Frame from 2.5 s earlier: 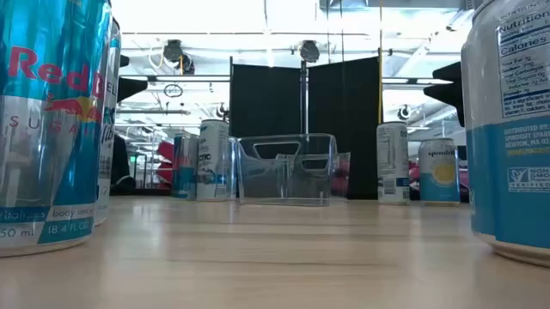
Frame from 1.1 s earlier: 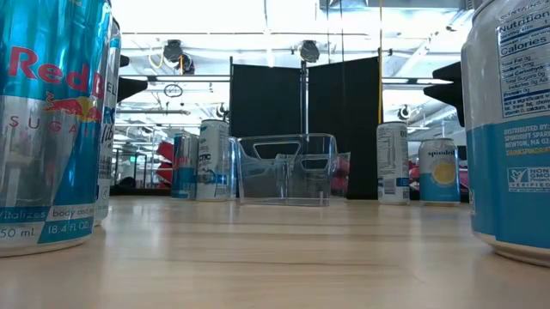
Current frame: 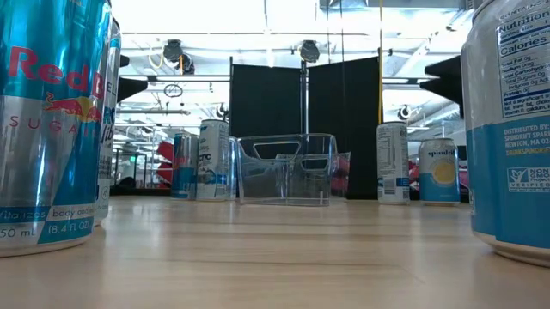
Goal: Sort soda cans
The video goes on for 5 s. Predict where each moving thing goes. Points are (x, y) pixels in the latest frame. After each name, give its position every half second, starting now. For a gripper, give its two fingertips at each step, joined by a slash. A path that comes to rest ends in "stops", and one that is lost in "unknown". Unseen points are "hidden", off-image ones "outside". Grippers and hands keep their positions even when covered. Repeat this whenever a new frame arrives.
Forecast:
clear plastic bin: (290, 170) (290, 170) (290, 170) (289, 170) (291, 165) (304, 142) (310, 137) (303, 143) (298, 157) stops
robot's left gripper: (148, 86)/(129, 65) (148, 86)/(129, 65) (148, 86)/(129, 65) (148, 86)/(129, 65) (148, 87)/(129, 64) (147, 91)/(132, 61) (150, 93)/(139, 64) (150, 91)/(138, 62) (150, 90)/(139, 60) (147, 57)/(135, 21) (147, 52)/(139, 17)
robot's right gripper: (422, 70)/(418, 82) (378, 45)/(388, 53) (343, 92)/(362, 99) (329, 140)/(350, 143) (333, 168)/(334, 169) (366, 138)/(366, 138) (371, 136)/(371, 136) (362, 135)/(366, 136) (359, 130)/(368, 131) (365, 81)/(374, 84) (375, 76)/(384, 79)

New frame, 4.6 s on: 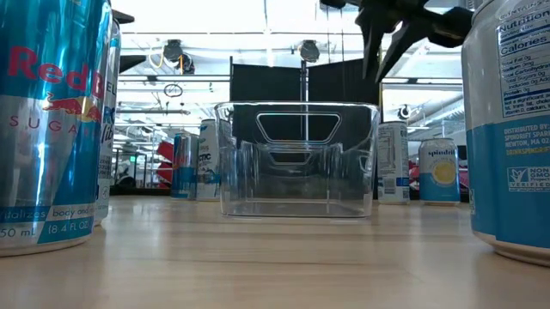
robot's left gripper: (147, 57)/(135, 20) (147, 52)/(139, 17) (143, 26)/outside (126, 55)/(140, 37) (36, 40)/(43, 9) (4, 40)/outside outside outside (48, 136)/(48, 136) (63, 141)/(63, 141) (78, 140)/(78, 140)
robot's right gripper: (368, 78)/(377, 81) (375, 76)/(383, 78) (371, 74)/(378, 77) (365, 74)/(372, 77) (366, 74)/(372, 76) (364, 73)/(371, 76) (358, 70)/(364, 73) (353, 68)/(360, 72) stops

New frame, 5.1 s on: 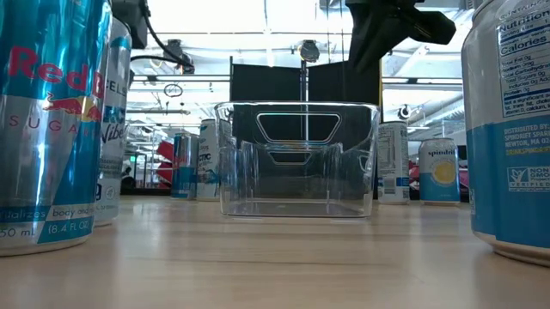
clear plastic bin: hidden (96, 153) (116, 156) (133, 157) (140, 157) stops
white Celsius Arctic Vibe can: (93, 120) (114, 121) stops
robot's left gripper: (79, 141)/(79, 141) (104, 119)/(104, 119) (149, 127)/(149, 127) (176, 145)/(176, 145) (186, 148)/(185, 148) (186, 148)/(185, 148) (186, 147)/(183, 148) (193, 83)/(193, 80) (158, 15)/(156, 7) (152, 28)/(152, 18) (142, 7)/outside
robot's right gripper: (351, 68)/(358, 72) (351, 68)/(358, 72) (351, 68)/(358, 72) (352, 69)/(358, 72) (352, 69)/(358, 72) (350, 68)/(357, 71) (350, 68)/(357, 71) (350, 68)/(357, 71) (331, 56)/(338, 61) (325, 52)/(332, 57) (325, 56)/(332, 60)

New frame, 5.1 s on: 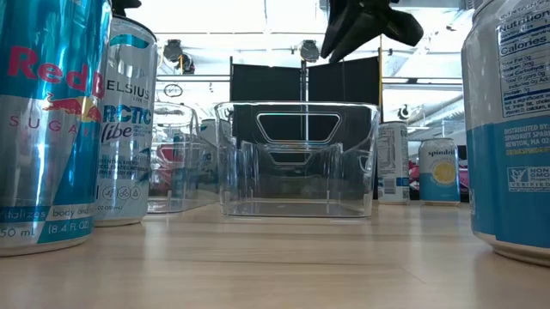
slim white can with blue band: (393, 163) (393, 163) (393, 163) (393, 163) (393, 163) (393, 163) (393, 163) (393, 163) (384, 143) (356, 85) (314, 56)
robot's right gripper: (323, 58)/(330, 62) (320, 77)/(350, 89) (314, 79)/(354, 94) (351, 99)/(385, 102) (362, 109)/(395, 111) (370, 128)/(403, 127) (376, 137)/(410, 134) (382, 136)/(404, 135) (379, 125)/(402, 126) (358, 45)/(379, 57) (318, 13)/(337, 35)

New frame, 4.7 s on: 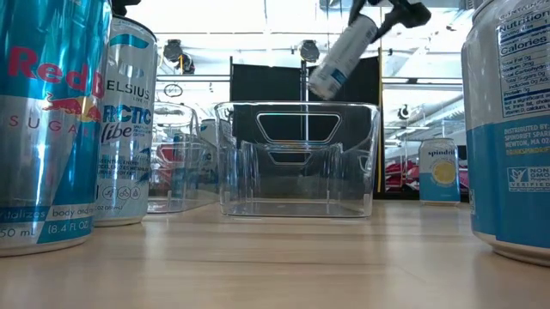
clear plastic bin: (297, 160) (297, 160) (297, 160) (297, 160) (297, 160) (294, 159) (290, 159) stops
slim white can with blue band: (342, 58) (296, 55) (277, 76) (284, 98) (273, 129) (266, 143) (260, 153) (258, 153) (255, 154) stops
robot's left gripper: (140, 2)/outside (140, 2)/outside (140, 2)/outside (140, 2)/outside (136, 8)/outside (133, 8)/outside (128, 14)/outside (125, 19)/(117, 4) stops
robot's right gripper: (348, 25)/(367, 42) (307, 19)/(327, 41) (288, 37)/(310, 59) (285, 56)/(309, 70) (273, 90)/(298, 99) (261, 114)/(288, 121) (256, 113)/(284, 120) (260, 108)/(287, 115) (252, 112)/(279, 120) (245, 110)/(284, 121) (264, 61)/(301, 78)

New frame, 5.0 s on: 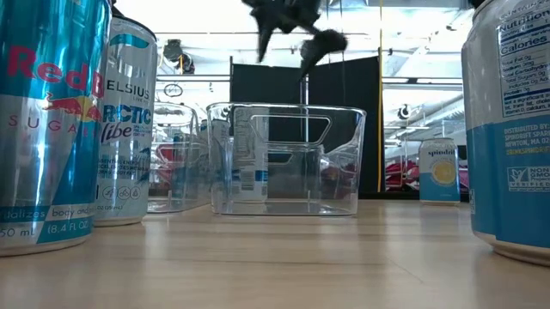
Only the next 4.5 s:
clear plastic bin: hidden hidden hidden hidden hidden (520, 159) (470, 145) (446, 152) (439, 158) (444, 163)
robot's right gripper: (264, 61)/(301, 78) (344, 33)/(387, 45) (483, 67)/(544, 71) (483, 119)/(541, 130) (513, 159)/(530, 160) (466, 138)/(466, 138) (394, 120)/(394, 120) (354, 137)/(354, 137) (344, 149)/(347, 149) (335, 132)/(344, 135)

